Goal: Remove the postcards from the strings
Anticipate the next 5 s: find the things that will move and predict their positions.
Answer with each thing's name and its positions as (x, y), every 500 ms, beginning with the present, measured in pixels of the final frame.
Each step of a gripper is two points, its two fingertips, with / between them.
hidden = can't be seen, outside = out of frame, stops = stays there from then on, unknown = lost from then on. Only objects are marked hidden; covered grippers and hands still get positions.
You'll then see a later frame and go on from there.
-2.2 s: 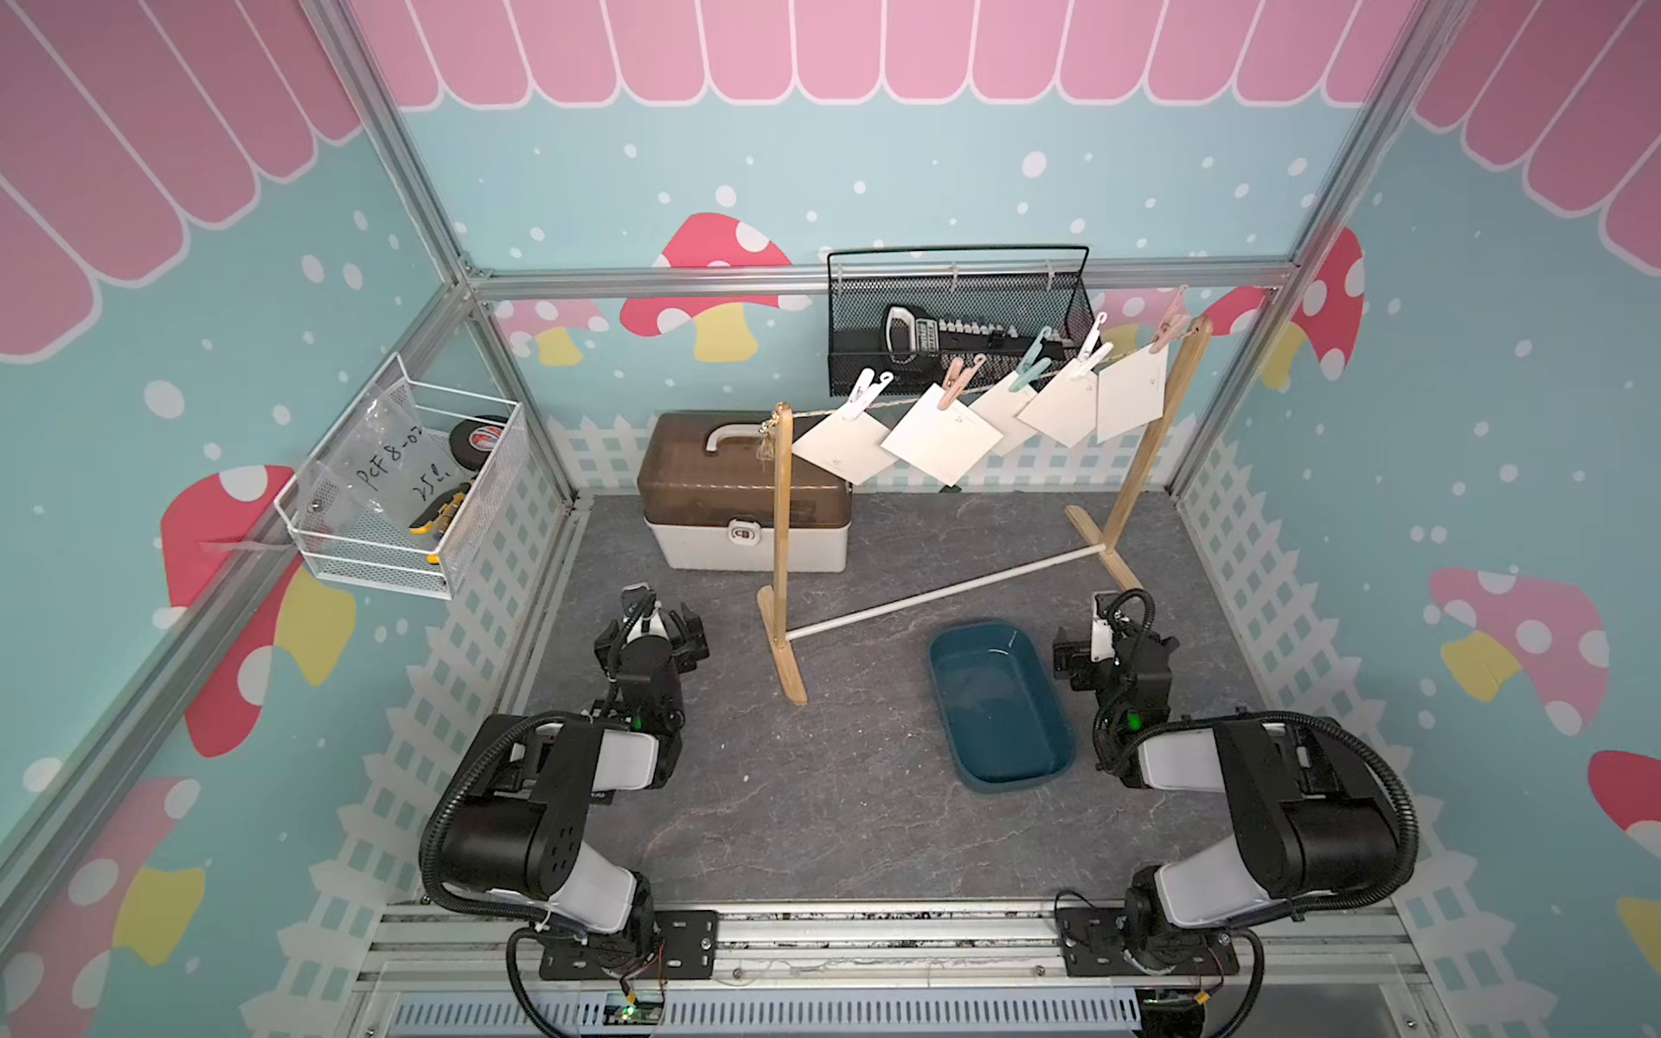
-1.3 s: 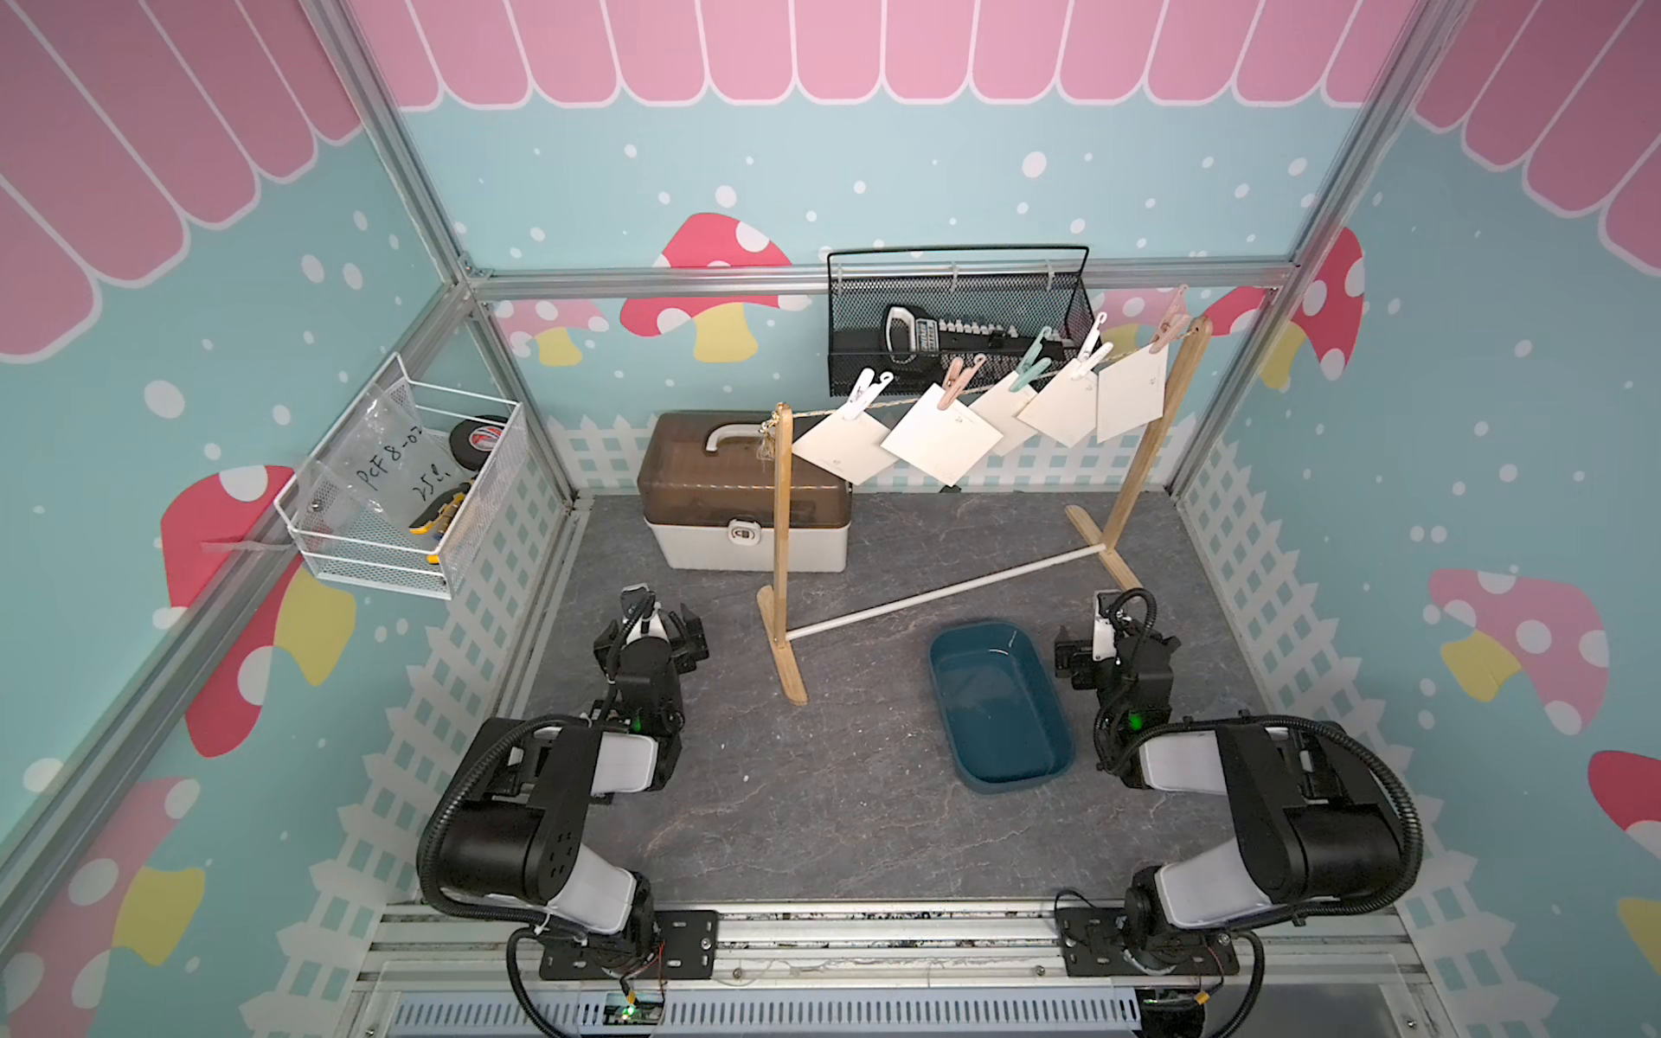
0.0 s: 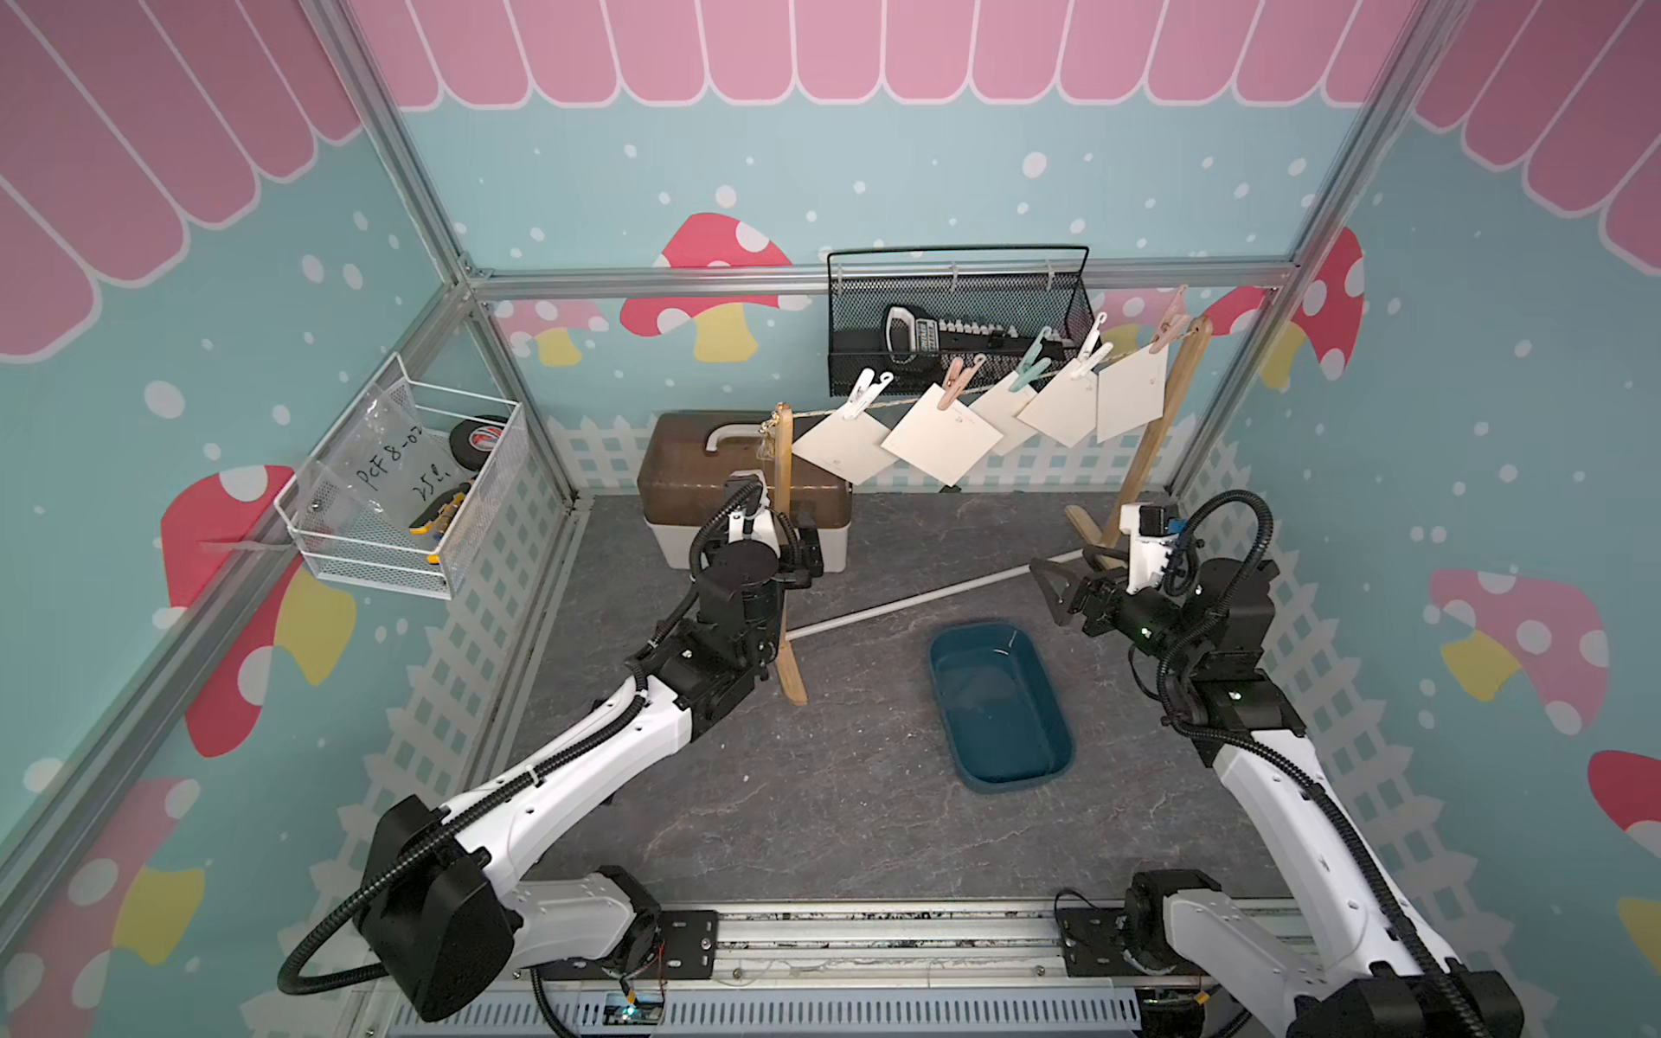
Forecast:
wooden string rack: (966, 509) (963, 507) (958, 510) (952, 546) (948, 591) (929, 591) (919, 584) (925, 589) stops
teal plastic tray: (999, 703) (999, 703) (999, 703) (1000, 720) (1002, 756) stops
cream postcard: (846, 444) (842, 442) (832, 444) (804, 462) (775, 489) (747, 503) (737, 505) (744, 507) stops
white clothespin: (864, 394) (859, 392) (847, 392) (814, 413) (782, 443) (752, 457) (738, 458) (747, 461) stops
cream postcard: (939, 436) (935, 435) (927, 436) (904, 466) (882, 508) (859, 515) (848, 511) (854, 518) stops
robot's left gripper: (740, 511)/(804, 508) (757, 495)/(800, 493) (763, 486)/(782, 486) (736, 499)/(751, 500) (714, 516)/(726, 517) (676, 538)/(688, 538) (671, 545)/(684, 544) (663, 549)/(703, 544) (639, 553)/(683, 549) (684, 556)/(726, 564) (735, 573)/(783, 585)
robot's right gripper: (1034, 561)/(1082, 550) (1030, 562)/(1075, 549) (1030, 564)/(1075, 549) (1034, 563)/(1079, 541) (1017, 593)/(1051, 551) (982, 613)/(1012, 566) (971, 610)/(999, 559) (961, 596)/(980, 542) (819, 579)/(850, 520) (757, 538)/(804, 486) (761, 520)/(806, 469)

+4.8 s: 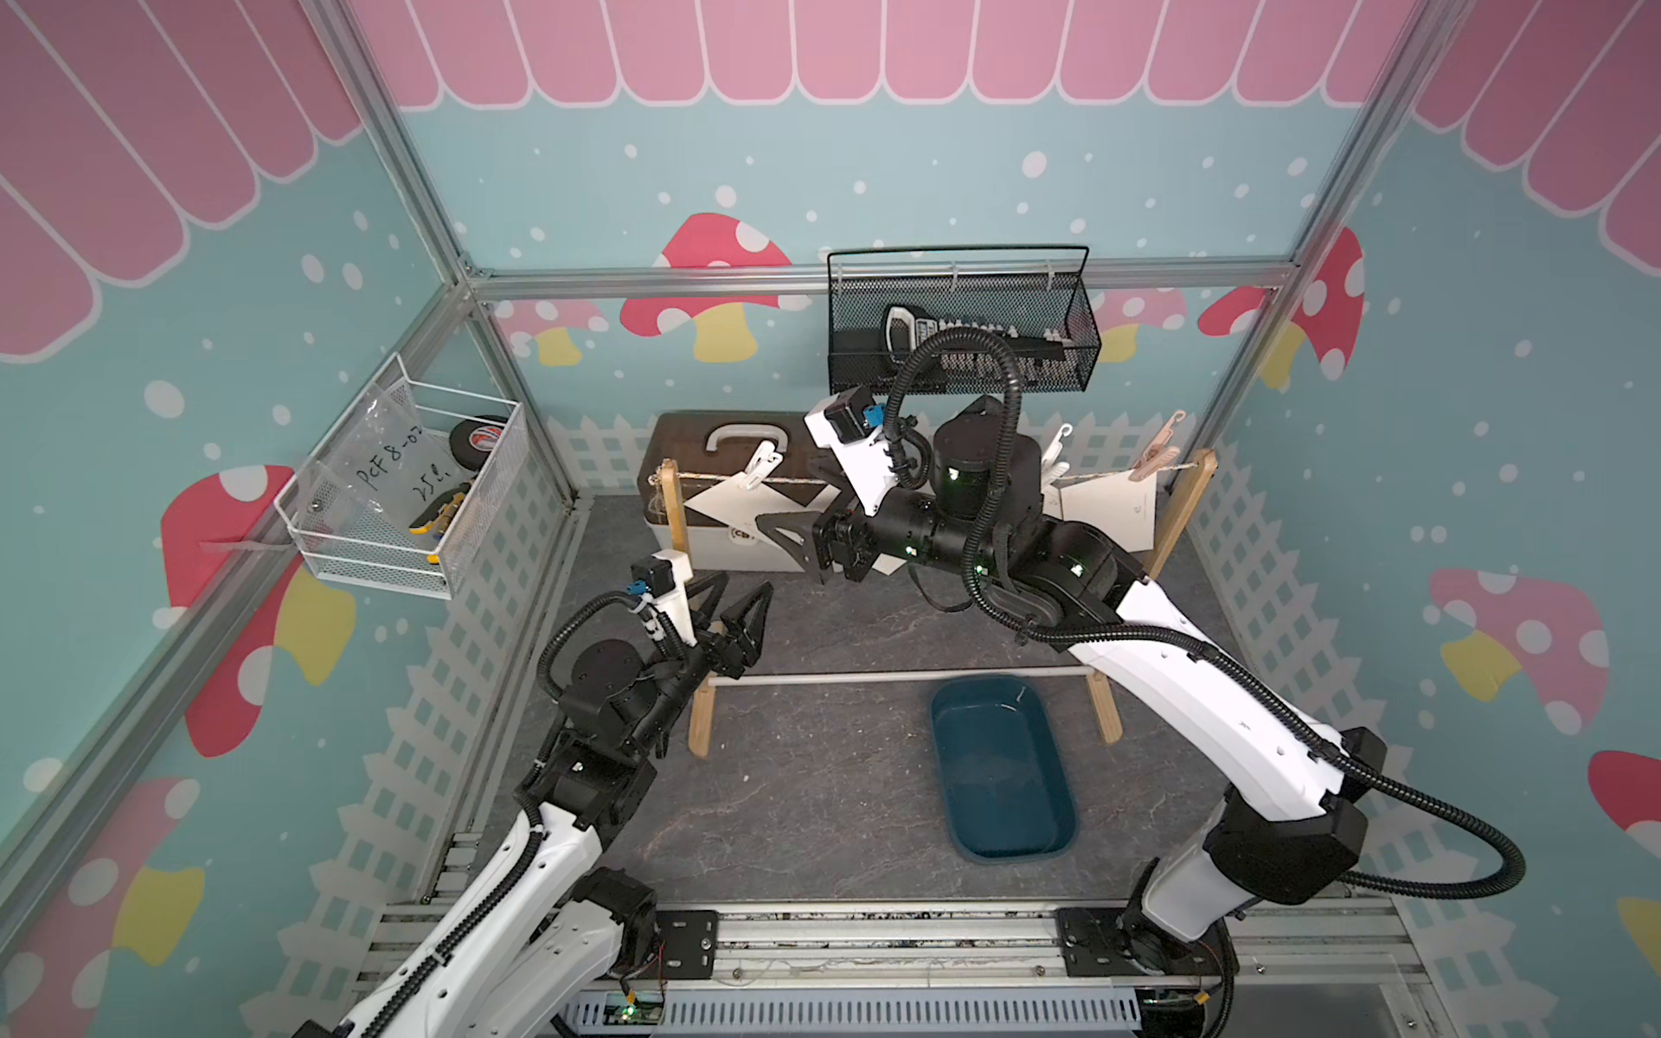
robot's left gripper: (727, 574)/(769, 586) (741, 561)/(794, 575) (742, 552)/(796, 568) (739, 548)/(794, 562) (739, 548)/(793, 562) (737, 548)/(791, 561) (727, 545)/(786, 557) (726, 545)/(785, 556) (726, 547)/(784, 556) (735, 549)/(787, 558) (753, 548)/(774, 554)
robot's right gripper: (760, 520)/(807, 468) (758, 519)/(800, 470) (755, 498)/(796, 460) (767, 462)/(808, 432) (758, 468)/(793, 436) (719, 498)/(748, 460) (707, 480)/(743, 449) (708, 461)/(747, 431) stops

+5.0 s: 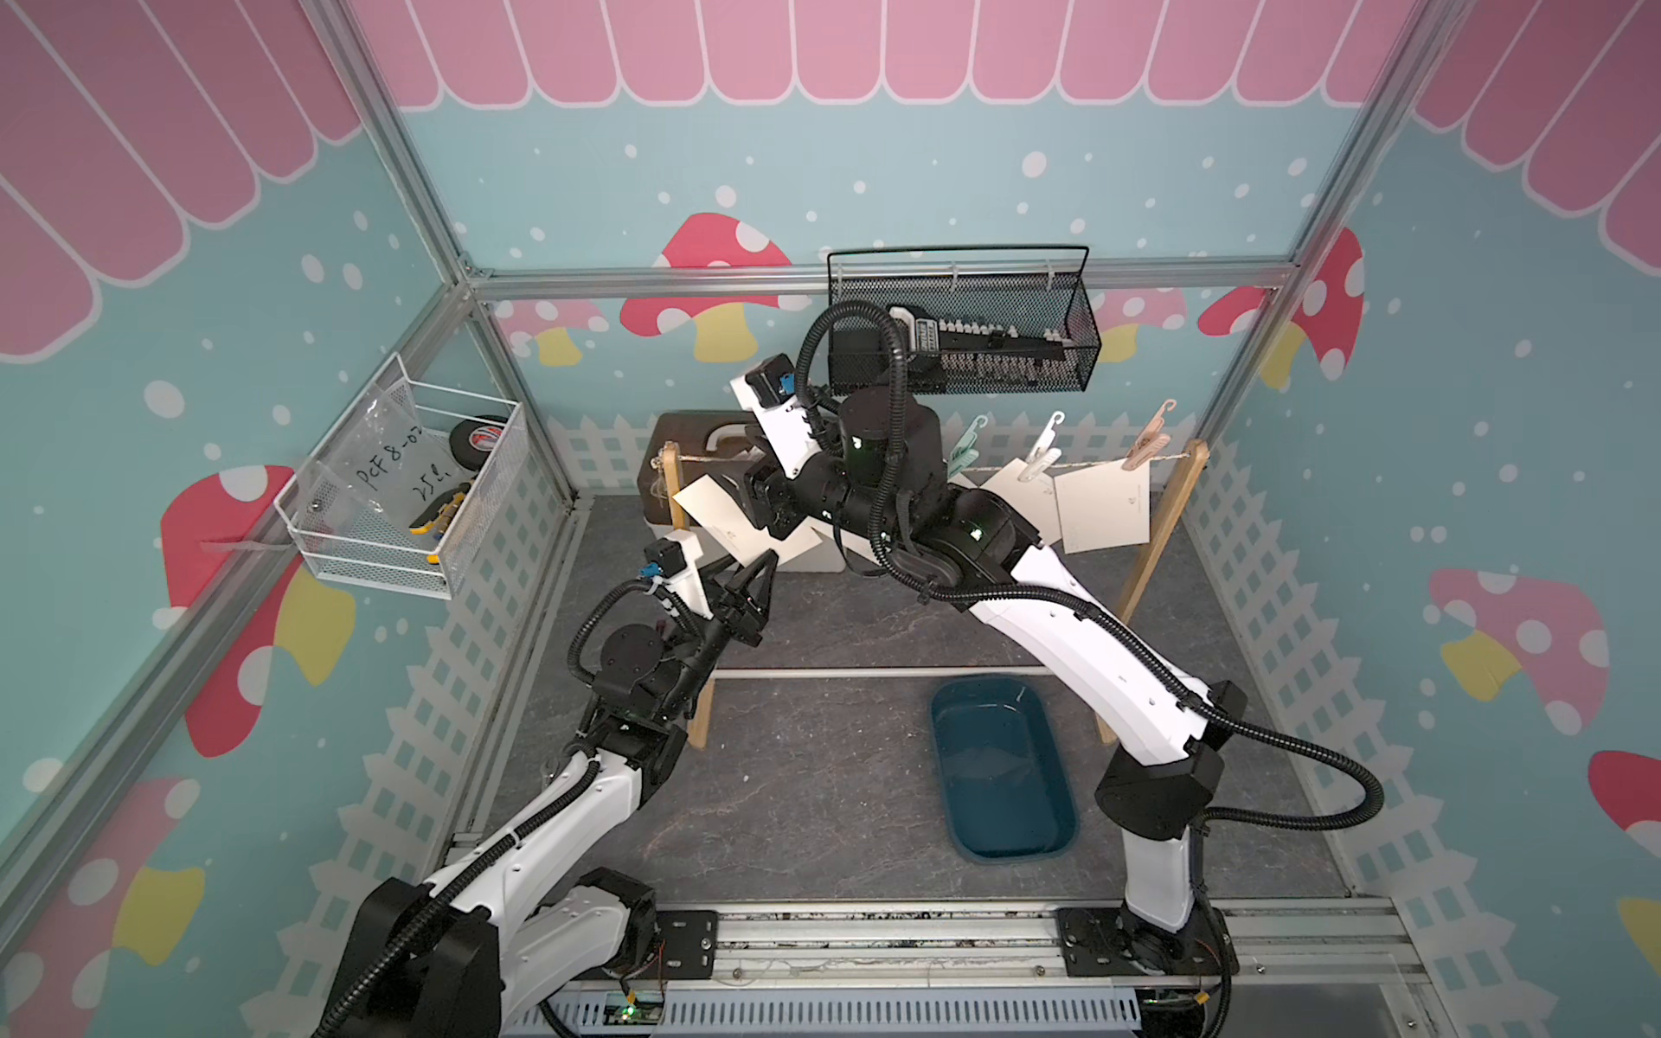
white clothespin: (758, 454) (768, 436) (768, 433) (769, 432) (770, 430) (771, 428) (771, 426) stops
cream postcard: (843, 514) (862, 511) (864, 514) (866, 519) (868, 524) (869, 529) (872, 527) (880, 522) (884, 512) stops
robot's left gripper: (753, 548)/(774, 554) (766, 554)/(772, 557) (773, 559)/(777, 561) (781, 558)/(783, 560) stops
robot's right gripper: (710, 464)/(747, 432) (772, 442)/(803, 404) (761, 447)/(791, 416) (759, 439)/(793, 414) (742, 442)/(782, 418) (741, 434)/(782, 409) (736, 432)/(778, 407) (731, 431)/(773, 408) (724, 436)/(764, 412) (716, 447)/(751, 419) (726, 460)/(756, 430)

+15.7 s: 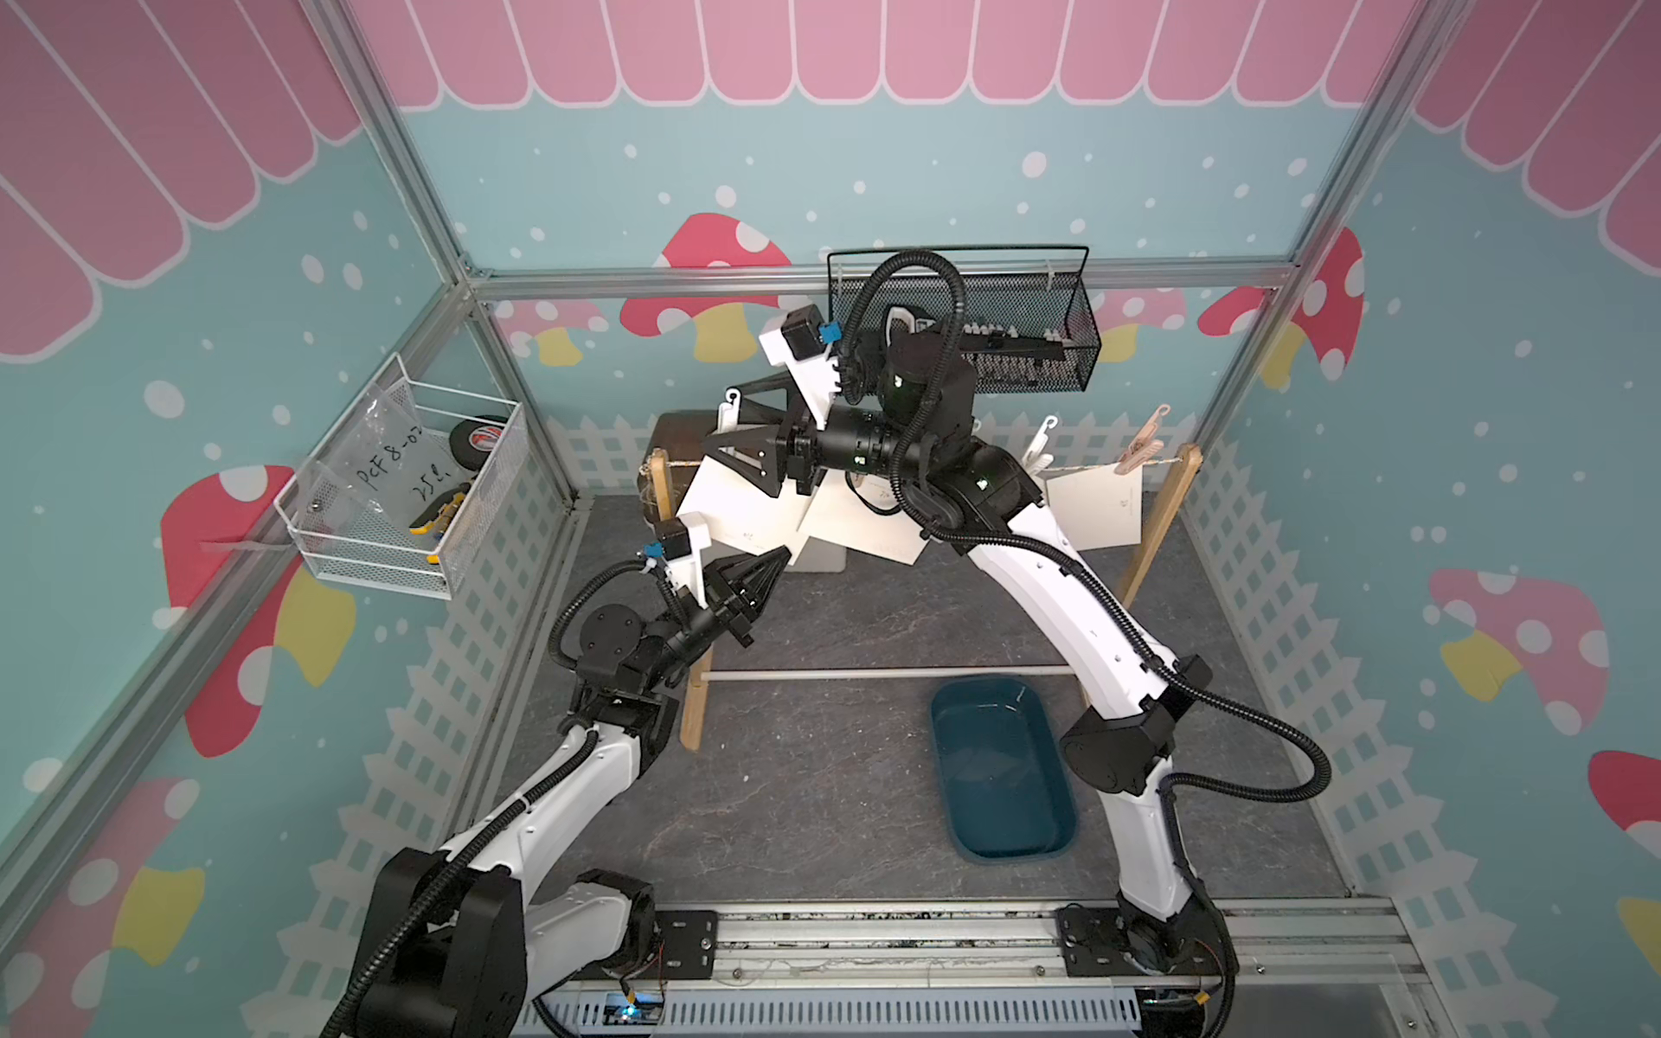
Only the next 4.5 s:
cream postcard: (747, 506) (747, 506) (747, 506) (747, 508) (747, 511) (747, 511) (749, 511) (751, 515) (743, 540) (732, 555)
white clothespin: (727, 420) (727, 420) (727, 421) (728, 427) (730, 433) (734, 435) (734, 432) (740, 420) (841, 453) (939, 514)
robot's left gripper: (786, 550)/(787, 551) (786, 550)/(787, 551) (786, 550)/(787, 551) (786, 550)/(787, 551) (786, 550)/(787, 551) (787, 551)/(788, 551) (787, 551)/(788, 552) (788, 559)/(788, 559) (782, 579)/(782, 579) (781, 654)/(781, 654)
robot's right gripper: (703, 443)/(727, 397) (698, 451)/(718, 405) (699, 444)/(727, 401) (695, 460)/(710, 418) (696, 464)/(704, 429) (698, 451)/(703, 432) (698, 442)/(703, 428) (701, 430)/(707, 417) (767, 401)/(776, 388) (938, 628)/(947, 615)

